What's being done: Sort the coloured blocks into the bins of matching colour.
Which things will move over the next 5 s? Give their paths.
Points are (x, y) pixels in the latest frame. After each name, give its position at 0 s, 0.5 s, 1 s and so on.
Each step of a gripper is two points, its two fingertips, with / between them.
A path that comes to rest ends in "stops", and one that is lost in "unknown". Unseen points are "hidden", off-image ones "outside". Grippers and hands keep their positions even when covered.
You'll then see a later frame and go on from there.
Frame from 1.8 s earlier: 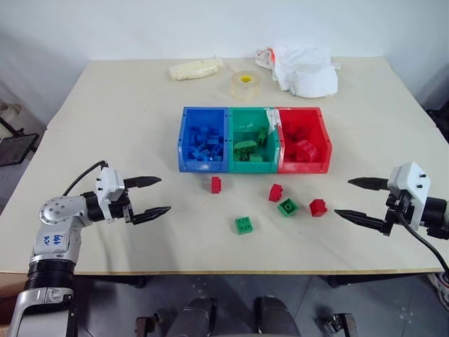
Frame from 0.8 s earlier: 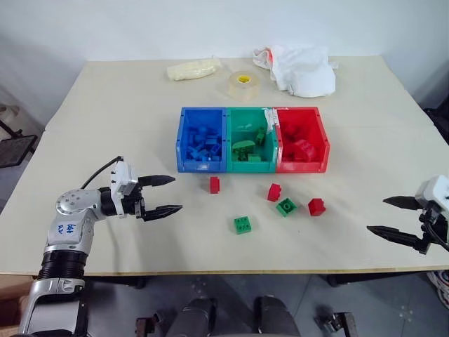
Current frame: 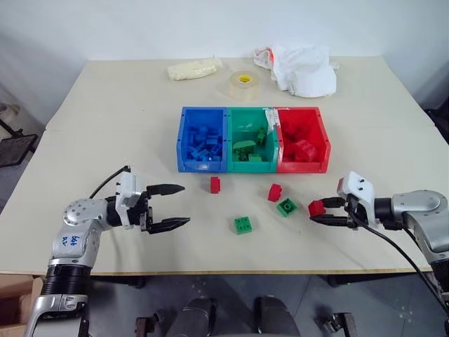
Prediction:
red block: (316, 208) (310, 154) (303, 146) (297, 139) (297, 139) (297, 139) (294, 139) hidden (288, 138) (291, 138) (295, 138)
green block: (286, 207) (286, 207) (287, 207) (288, 208) (288, 207) (287, 208) (289, 186) (259, 144) (255, 142) (258, 143) (260, 143)
left gripper: (185, 188)/(191, 219) (189, 189)/(196, 220) (190, 185)/(196, 215) (192, 181)/(197, 211) (192, 181)/(198, 211) (193, 182)/(200, 213) (193, 182)/(199, 212) (193, 181)/(200, 211) (191, 180)/(198, 212) (186, 182)/(191, 213) (186, 182)/(191, 214)
right gripper: (316, 201)/(309, 218) (313, 150)/(300, 164) (319, 160)/(305, 182) (325, 171)/(310, 200) (306, 188)/(296, 216) (284, 197)/(277, 217) (283, 178)/(278, 192) (254, 134)/(245, 149) (266, 132)/(253, 158) (331, 180)/(319, 208) (314, 185)/(302, 211)

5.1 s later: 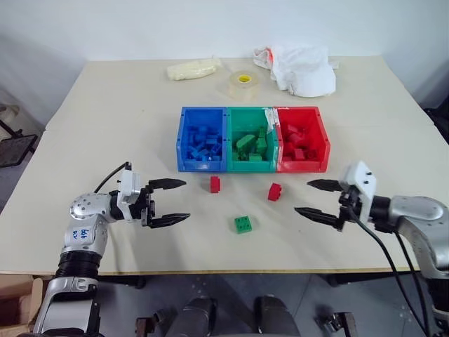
red block: (274, 192) (274, 192) (290, 142) (281, 147) (286, 148) (282, 147) (287, 148) (292, 149) stops
green block: (243, 225) (243, 225) (241, 224) (237, 225) (241, 225) (239, 224) (242, 224) (245, 225) (246, 222) (251, 155) (252, 144)
left gripper: (187, 183)/(191, 215) (190, 185)/(195, 218) (192, 186)/(196, 218) (197, 183)/(201, 215) (196, 183)/(200, 215) (192, 200)/(194, 235) (215, 202)/(219, 236) (239, 204)/(244, 238) (248, 212)/(250, 231) (249, 148)/(258, 162) (248, 119)/(264, 146)
right gripper: (307, 183)/(294, 209) (270, 185)/(261, 202) (288, 138)/(276, 149) (302, 107)/(279, 129) (313, 159)/(302, 189) (337, 191)/(333, 225) (331, 188)/(326, 221) (325, 185)/(319, 218) (326, 182)/(318, 215) (330, 179)/(320, 211) (332, 173)/(319, 204)

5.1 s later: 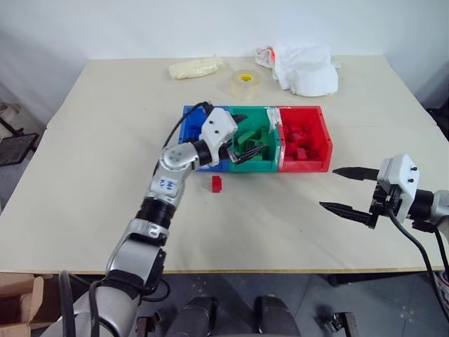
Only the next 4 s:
red block: (217, 184) (215, 184) (216, 184) (217, 184) (217, 183) (246, 152) (296, 124) (300, 135) (292, 133)
left gripper: (248, 117)/(265, 146) (184, 192)/(188, 223) (180, 183)/(190, 212) (206, 171)/(219, 195) (217, 175)/(225, 192) (244, 144)/(254, 160) (291, 114)/(304, 132) (295, 100)/(315, 117) (247, 110)/(258, 133)
right gripper: (333, 171)/(319, 203) (327, 171)/(317, 204) (326, 169)/(316, 202) (328, 175)/(319, 206) (328, 176)/(317, 208) (335, 177)/(322, 208) (341, 181)/(325, 211) (346, 181)/(327, 212) (341, 172)/(324, 202)

